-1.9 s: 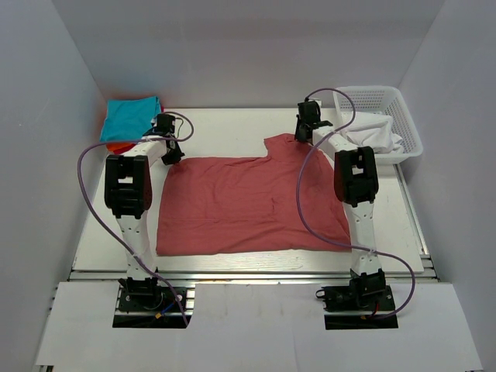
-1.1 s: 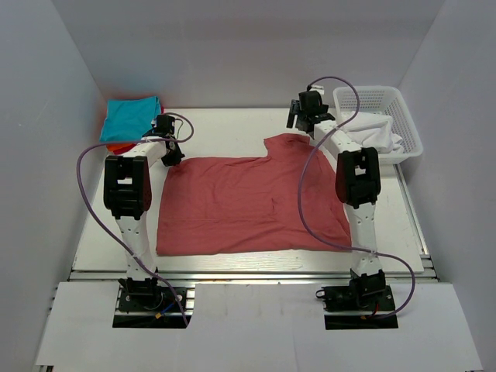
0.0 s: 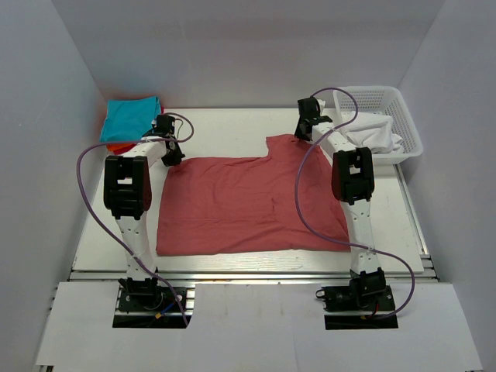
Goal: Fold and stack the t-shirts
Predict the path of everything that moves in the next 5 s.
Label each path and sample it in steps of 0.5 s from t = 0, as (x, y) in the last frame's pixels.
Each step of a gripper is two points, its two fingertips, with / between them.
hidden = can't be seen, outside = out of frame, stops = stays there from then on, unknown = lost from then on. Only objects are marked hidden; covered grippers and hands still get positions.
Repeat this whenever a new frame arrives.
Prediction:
dusty red t-shirt: (257, 202) (257, 202) (257, 203) (256, 213) (255, 216) (255, 216) (255, 216) (255, 216) (255, 216) (251, 217) (249, 218)
robot's left gripper: (178, 164)/(178, 164) (178, 165)/(178, 165) (174, 167)/(174, 167) (172, 180)/(172, 180) (170, 192)/(170, 192) (144, 218)/(165, 204) (158, 192)/(178, 180) (172, 201)/(190, 193) (172, 202)/(189, 195) (169, 199)/(186, 192) (167, 199)/(183, 192)
robot's right gripper: (302, 137)/(302, 137) (303, 139)/(303, 139) (317, 144)/(317, 144) (327, 173)/(327, 173) (328, 205)/(328, 205) (314, 227)/(336, 234) (297, 204)/(318, 205) (286, 201)/(302, 199) (289, 204)/(289, 204) (287, 242)/(293, 240) (279, 219)/(297, 214)

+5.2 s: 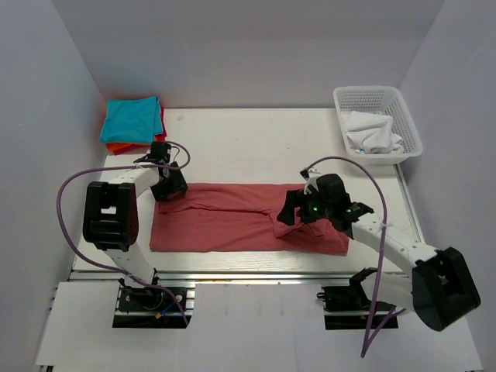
dusty red t-shirt: (249, 219) (249, 219) (249, 219) (249, 218) (245, 212) (239, 206) (240, 207) (239, 206) (240, 204) (262, 180) (279, 174)
robot's left gripper: (167, 199)/(183, 192) (164, 199)/(181, 192) (158, 175)/(181, 165) (183, 208)/(203, 199) (185, 234)/(204, 223) (204, 253)/(220, 240) (206, 230)/(226, 225) (189, 206)/(213, 202) (188, 206)/(211, 201) (190, 210)/(213, 206) (214, 214)/(235, 215)
robot's right gripper: (277, 217)/(296, 214) (280, 242)/(296, 239) (287, 209)/(308, 209) (298, 214)/(319, 222) (291, 180)/(309, 188) (269, 144)/(286, 147) (263, 140)/(281, 139) (253, 173)/(274, 170) (259, 191)/(279, 192) (277, 150)/(296, 154) (283, 153)/(303, 153)

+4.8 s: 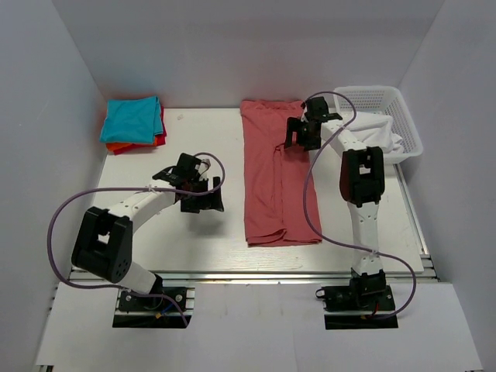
dusty red t-shirt: (279, 174) (279, 174) (279, 174) (279, 175) (278, 170) (277, 156) (277, 151) (276, 146) stops
robot's left gripper: (201, 211)/(223, 210) (231, 225)/(252, 230) (247, 238)/(260, 243) (255, 241)/(255, 241) (254, 231)/(254, 231) (253, 181)/(253, 181) (250, 152)/(250, 152) (246, 147)/(247, 148) (223, 131)/(244, 131) (219, 165)/(241, 165) (201, 188)/(224, 187)
robot's right gripper: (285, 147)/(303, 149) (297, 167)/(319, 169) (308, 227)/(329, 234) (314, 238)/(314, 238) (311, 221)/(311, 221) (314, 181)/(314, 181) (309, 153)/(309, 153) (306, 143)/(306, 143) (294, 126)/(311, 132) (269, 147)/(285, 148) (241, 142)/(254, 143)

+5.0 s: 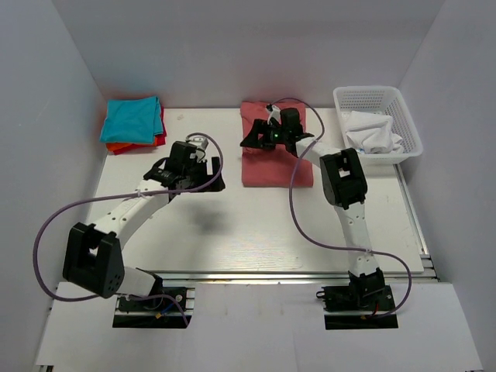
dusty red t-shirt: (276, 146) (276, 146) (276, 146) (276, 146) (275, 147) (271, 163) (267, 193) (264, 195) (260, 191) (256, 188) (253, 188)
robot's left gripper: (202, 186)/(224, 186) (205, 193)/(228, 192) (234, 185)/(252, 187) (243, 185)/(250, 186) (249, 185)/(249, 185) (243, 199)/(243, 199) (238, 205)/(238, 205) (228, 188)/(228, 188) (219, 180)/(219, 180) (215, 174)/(215, 174) (197, 175)/(220, 168)
robot's right gripper: (242, 144)/(254, 145) (251, 129)/(263, 132) (299, 144)/(317, 150) (306, 179)/(323, 187) (306, 185)/(306, 185) (313, 192)/(313, 192) (314, 191)/(314, 191) (304, 172)/(304, 172) (293, 160)/(293, 160) (285, 155)/(285, 155) (275, 141)/(289, 144)

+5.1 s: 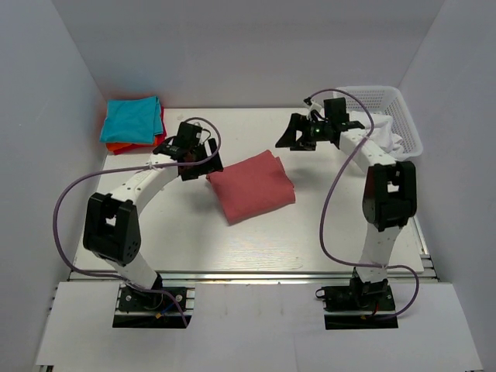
dusty red t-shirt: (252, 188) (252, 188) (250, 188) (249, 190) (250, 189) (250, 186) (234, 173) (194, 130) (159, 100) (139, 111) (132, 116)
robot's left gripper: (199, 176)/(222, 170) (222, 179)/(241, 175) (217, 182)/(237, 180) (212, 174)/(233, 174) (209, 194)/(229, 194) (232, 188)/(232, 188) (212, 167)/(213, 167) (183, 123)/(184, 123) (146, 90)/(147, 90) (117, 105)/(118, 106) (91, 118)/(114, 119)
robot's right gripper: (275, 145)/(289, 148) (269, 170)/(280, 173) (266, 190)/(278, 193) (270, 188)/(286, 186) (281, 186)/(300, 184) (290, 185)/(311, 184) (295, 187)/(317, 185) (295, 183)/(317, 181) (291, 180)/(313, 179) (289, 175)/(311, 174) (286, 171)/(308, 170)

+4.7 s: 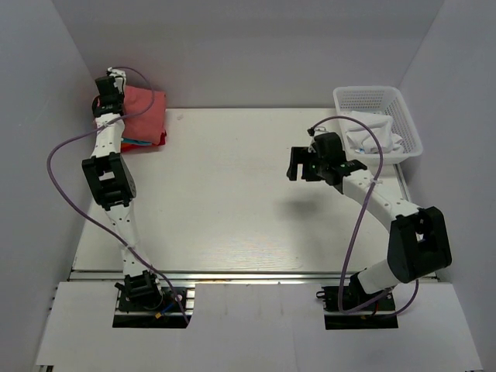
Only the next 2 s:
robot's left gripper: (107, 110)/(109, 110) (89, 118)/(112, 116) (95, 111)/(120, 105) (173, 158)/(197, 155) (214, 189)/(238, 195)
robot's right gripper: (288, 174)/(310, 173) (285, 172)/(307, 172) (286, 174)/(307, 172) (286, 197)/(305, 194) (290, 209)/(308, 207)

